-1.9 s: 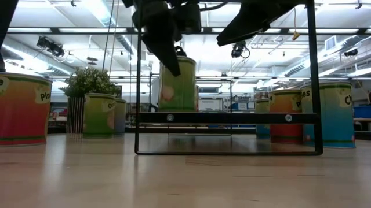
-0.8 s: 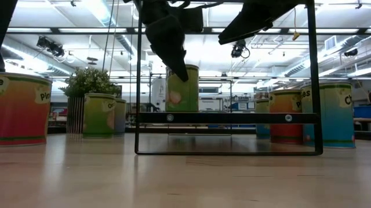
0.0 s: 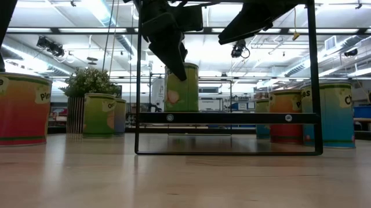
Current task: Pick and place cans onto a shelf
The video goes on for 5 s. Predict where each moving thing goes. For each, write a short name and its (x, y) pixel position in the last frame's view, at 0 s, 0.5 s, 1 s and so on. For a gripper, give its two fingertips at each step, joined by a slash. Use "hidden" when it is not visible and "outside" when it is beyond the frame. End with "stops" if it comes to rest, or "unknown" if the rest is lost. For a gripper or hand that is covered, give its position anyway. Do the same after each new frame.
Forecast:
blue tomato can: (267, 118) (267, 118) (267, 118) (267, 118) (267, 118) (267, 118) (268, 118) (273, 118) (258, 86) (245, 79) (234, 85)
robot's left gripper: (188, 83)/(185, 80) (184, 84)/(180, 82) (185, 74)/(180, 74) (184, 70)/(181, 74) (176, 60)/(170, 64) (158, 58)/(153, 58) (142, 34)/(139, 24) (125, 33)/(122, 21) (125, 40)/(122, 28) stops
robot's right gripper: (220, 39)/(220, 43) (220, 39)/(220, 43) (219, 38)/(220, 43) (220, 38)/(220, 43) (239, 52)/(239, 55) (247, 81)/(249, 81) (251, 101)/(258, 101) (263, 123)/(271, 120) (254, 92)/(262, 95) (219, 78)/(223, 83) (215, 85)/(216, 87)

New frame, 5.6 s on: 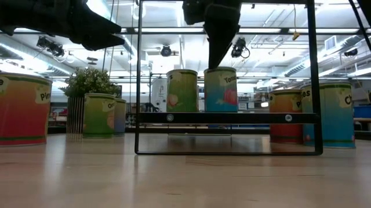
orange-red can: (286, 117) (286, 117) (286, 117) (286, 117) (286, 117) (286, 117) (286, 116) (282, 113) (264, 95) (251, 83) (238, 79)
robot's left gripper: (125, 42)/(122, 29) (124, 42)/(122, 30) (124, 43)/(122, 31) (124, 43)/(122, 31) (124, 44)/(121, 32) (124, 45)/(121, 33) (124, 46)/(121, 34) (124, 46)/(121, 34) (126, 24)/(124, 10) (122, 13)/(129, 6) (116, 7)/(128, 7)
robot's right gripper: (213, 68)/(214, 70) (230, 58)/(229, 58) (251, 57)/(251, 57) (233, 77)/(237, 76) (243, 75)/(244, 75) (255, 85)/(261, 86) (276, 100)/(282, 100) (289, 110)/(292, 108) (265, 89)/(266, 89) (251, 79)/(254, 80) (240, 74)/(239, 78)

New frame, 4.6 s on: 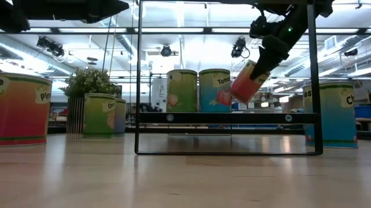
orange-red can: (249, 82) (237, 81) (230, 88) (223, 90) (221, 92) (221, 89) (221, 82) (222, 87) (223, 93) (223, 97) (219, 97)
robot's left gripper: (120, 10)/(129, 5) (115, 8)/(127, 8) (117, 10)/(128, 8) (113, 27)/(128, 27) (123, 36)/(132, 33) (129, 36)/(132, 32) (127, 36)/(132, 33) (126, 34)/(132, 30) stops
robot's right gripper: (251, 79)/(253, 79) (238, 77)/(237, 80) (232, 84)/(232, 89) (221, 86)/(225, 92) (219, 85)/(224, 91) (218, 84)/(225, 91) (223, 75)/(220, 79) (229, 76)/(219, 82) (231, 84)/(218, 88) (229, 76)/(219, 78) (241, 95)/(235, 91)

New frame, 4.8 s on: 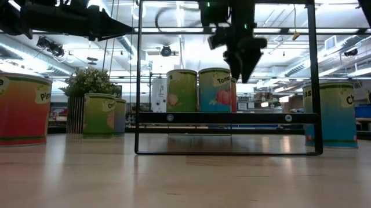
orange-red can: (223, 97) (214, 97) (214, 97) (214, 97) (214, 97) (214, 97) (214, 97) (214, 97) (214, 97) (212, 97) (210, 97)
blue cherry can: (330, 115) (330, 115) (330, 115) (330, 115) (331, 115) (327, 115) (301, 103) (257, 90) (226, 93) (221, 95) (221, 98)
robot's left gripper: (125, 33)/(132, 29) (125, 32)/(132, 29) (126, 37)/(132, 33) (125, 49)/(131, 44) (125, 49)/(131, 46) (125, 49)/(131, 45) (125, 49)/(131, 45) (125, 37)/(132, 33) stops
robot's right gripper: (244, 83)/(235, 83) (229, 95)/(225, 92) (251, 84)/(253, 85) (284, 99)/(304, 105) (312, 99)/(338, 102) (336, 108)/(355, 108) (305, 100)/(314, 99) (258, 85)/(262, 87) (230, 89)/(229, 91) (227, 91)/(222, 94) (228, 96)/(221, 99)

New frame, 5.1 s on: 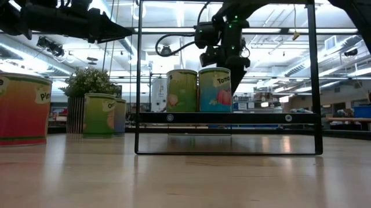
robot's left gripper: (125, 36)/(132, 33) (125, 36)/(132, 33) (125, 36)/(132, 33) (125, 36)/(132, 33) (131, 59)/(139, 59) (154, 77)/(158, 77) (167, 84)/(174, 84) (155, 79)/(163, 77) (128, 76)/(136, 59) (96, 44)/outside (39, 31)/outside
robot's right gripper: (229, 96)/(223, 97) (237, 90)/(231, 91) (239, 93)/(234, 96) (228, 93)/(222, 95) (241, 88)/(236, 90) (242, 85)/(241, 87) (247, 93)/(248, 94) (247, 83)/(248, 84) (229, 71)/(230, 69) (228, 76)/(227, 73) (242, 66)/(241, 64)

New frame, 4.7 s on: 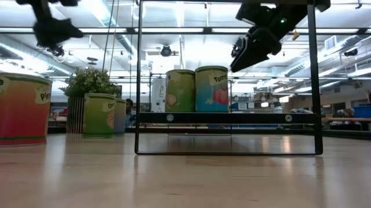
red pineapple can: (17, 109) (17, 109) (17, 109) (17, 109) (18, 109) (18, 109) (40, 97) (76, 77) (116, 61) (171, 60) (177, 60)
robot's left gripper: (85, 36)/outside outside outside outside outside (8, 108)/outside (28, 126)/(17, 130) (44, 126)/(38, 125) (127, 79)/(128, 65) (173, 81)/(174, 70) (180, 85)/(182, 74)
robot's right gripper: (231, 71)/(231, 67) (248, 69)/(242, 69) (238, 63)/(228, 52) (217, 73)/(210, 56) (223, 54)/(217, 40) (236, 48)/(227, 35) (236, 47)/(227, 36) (243, 44)/(234, 32) (258, 33)/(249, 28) (262, 39)/(251, 34) (264, 39)/(252, 35)

